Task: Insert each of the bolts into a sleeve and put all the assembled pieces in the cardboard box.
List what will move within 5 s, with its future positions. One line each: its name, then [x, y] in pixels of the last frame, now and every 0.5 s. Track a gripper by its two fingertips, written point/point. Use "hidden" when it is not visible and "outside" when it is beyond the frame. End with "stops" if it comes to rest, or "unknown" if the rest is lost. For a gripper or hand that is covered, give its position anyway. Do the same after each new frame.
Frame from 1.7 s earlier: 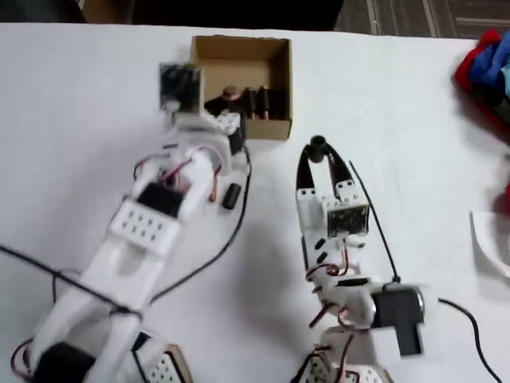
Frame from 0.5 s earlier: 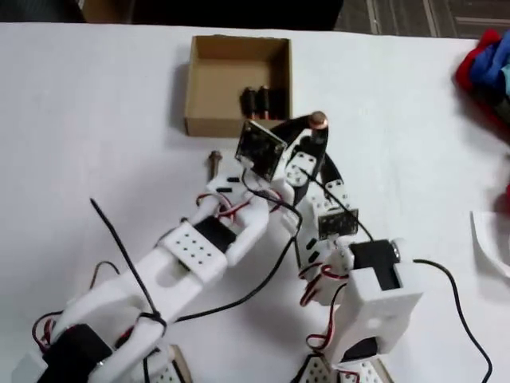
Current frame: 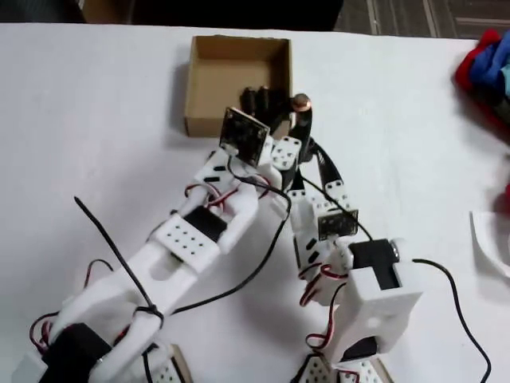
copper bolt: [300, 109] [300, 109] [300, 109] [301, 109] [304, 109] [306, 114] [300, 129] [296, 139] [295, 142] [298, 145] [301, 148]
left gripper: [294, 105]/[306, 109] [294, 105]/[306, 109] [294, 105]/[306, 109] [295, 105]/[307, 109] [298, 104]/[310, 109] [299, 110]/[311, 115] [295, 126]/[306, 131] [291, 138]/[303, 143] [289, 140]/[302, 145] [289, 136]/[311, 143] [289, 132]/[320, 142]

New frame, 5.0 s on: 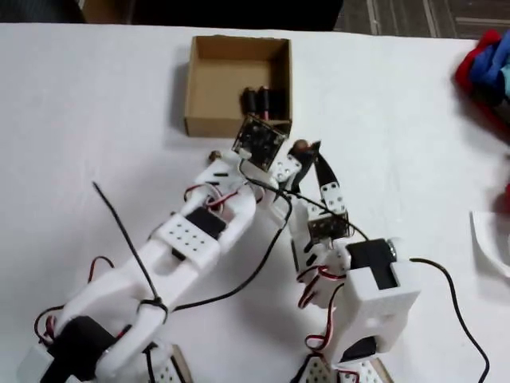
copper bolt: [301, 148] [302, 127] [304, 106] [292, 86] [273, 63] [261, 57] [250, 67] [245, 71] [242, 81] [241, 92] [241, 98]
black sleeve: [302, 155] [303, 135] [304, 115] [293, 95] [273, 71] [261, 60] [253, 69] hidden hidden hidden hidden
left gripper: [289, 132]/[320, 142] [242, 145]/[272, 149] [194, 158]/[223, 157] [160, 166]/[188, 160] [123, 158]/[152, 152] [92, 154]/[120, 147] [91, 156]/[120, 149] [91, 156]/[119, 148] [90, 154]/[119, 147] [90, 154]/[119, 147] [94, 154]/[123, 147]
right gripper: [294, 152]/[312, 150] [294, 131]/[313, 128] [294, 110]/[314, 105] [283, 93]/[302, 87] [266, 73]/[282, 69] [254, 63]/[270, 60] [244, 71]/[260, 68] [239, 74]/[254, 71] [236, 83]/[251, 80] [234, 95]/[249, 92] [234, 99]/[249, 97]

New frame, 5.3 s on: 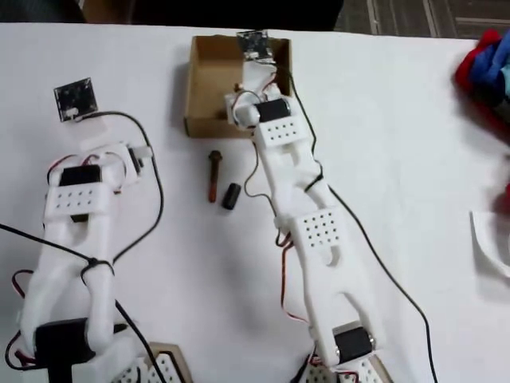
right gripper: [233, 99]/[249, 97] [230, 97]/[250, 94] [242, 93]/[263, 91] [254, 89]/[275, 88] [264, 91]/[286, 90] [268, 113]/[291, 111] [272, 136]/[296, 132] [267, 160]/[291, 155] [228, 192]/[250, 185] [220, 199]/[242, 194] [222, 197]/[243, 199]

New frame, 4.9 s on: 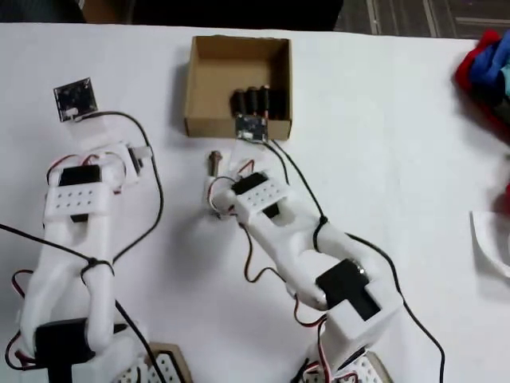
black sleeve: hidden hidden [229, 207] [245, 210] [271, 202] [280, 199] [278, 200] [278, 197] hidden hidden hidden
left gripper: [100, 153]/[129, 148] [100, 153]/[129, 148] [100, 153]/[129, 148] [100, 153]/[129, 148] [100, 153]/[129, 148] [100, 153]/[129, 148] [100, 153]/[129, 148] [107, 158]/[135, 152] [137, 161]/[166, 155] [174, 158]/[202, 155] [190, 164]/[216, 164]
right gripper: [222, 196]/[244, 199] [222, 198]/[242, 201] [223, 202]/[238, 205] [238, 205]/[253, 209] [265, 197]/[279, 202] [273, 195]/[288, 199] [271, 196]/[286, 199] [271, 193]/[286, 195] [277, 191]/[293, 193] [289, 196]/[306, 194] [293, 203]/[310, 201]

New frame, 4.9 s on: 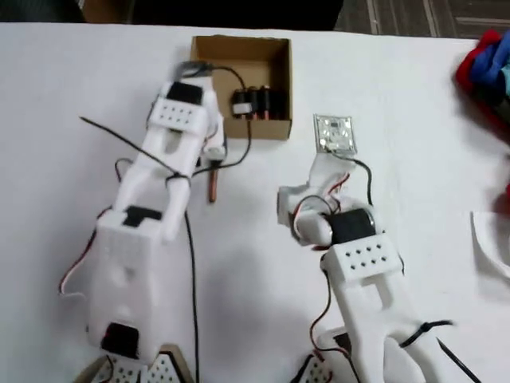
copper bolt: [214, 176] [212, 176] [210, 176] [208, 175] [206, 173] [206, 173] [204, 152] [202, 120] [214, 153] [233, 105] [269, 111]
black sleeve: hidden hidden hidden hidden hidden hidden hidden hidden hidden [293, 178] [288, 164]
left gripper: [190, 163]/[217, 164] [193, 167]/[215, 168] [196, 171]/[213, 172] [201, 172]/[212, 173] [201, 171]/[210, 172] [201, 171]/[210, 172] [200, 146]/[209, 147] [196, 109]/[206, 110] [209, 137]/[219, 138] [227, 109]/[240, 112] [262, 113]/[275, 117]
right gripper: [293, 203]/[310, 201] [293, 203]/[310, 201] [293, 203]/[310, 201] [293, 203]/[310, 201] [293, 203]/[310, 201] [293, 203]/[310, 201] [293, 203]/[310, 201] [292, 205]/[309, 203] [299, 194]/[316, 195] [284, 173]/[301, 170] [279, 158]/[296, 154]

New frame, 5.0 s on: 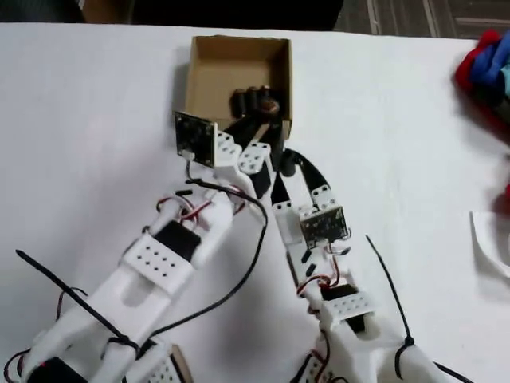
copper bolt: [269, 111] [281, 117] [294, 117] [298, 106] [291, 104] [293, 118] [292, 139] [297, 147] [303, 156] [293, 128] [283, 101]
black sleeve: [288, 164] [294, 163] [297, 163] hidden [297, 163] [297, 163] [296, 163] [300, 163] [303, 164] [293, 137] [282, 109]
left gripper: [262, 113]/[275, 117] [274, 118]/[287, 122] [288, 117]/[301, 121] [292, 107]/[304, 111] [285, 106]/[297, 109] [287, 120]/[300, 124] [283, 138]/[299, 144] [276, 143]/[309, 156] [269, 148]/[318, 167] [228, 152]/[277, 163] [187, 157]/[237, 159]
right gripper: [279, 158]/[296, 154] [285, 156]/[302, 152] [288, 156]/[306, 152] [288, 156]/[306, 152] [288, 156]/[305, 152] [288, 156]/[306, 153] [287, 156]/[305, 153] [290, 157]/[309, 153] [292, 157]/[312, 152] [282, 130]/[302, 128] [273, 103]/[291, 103]

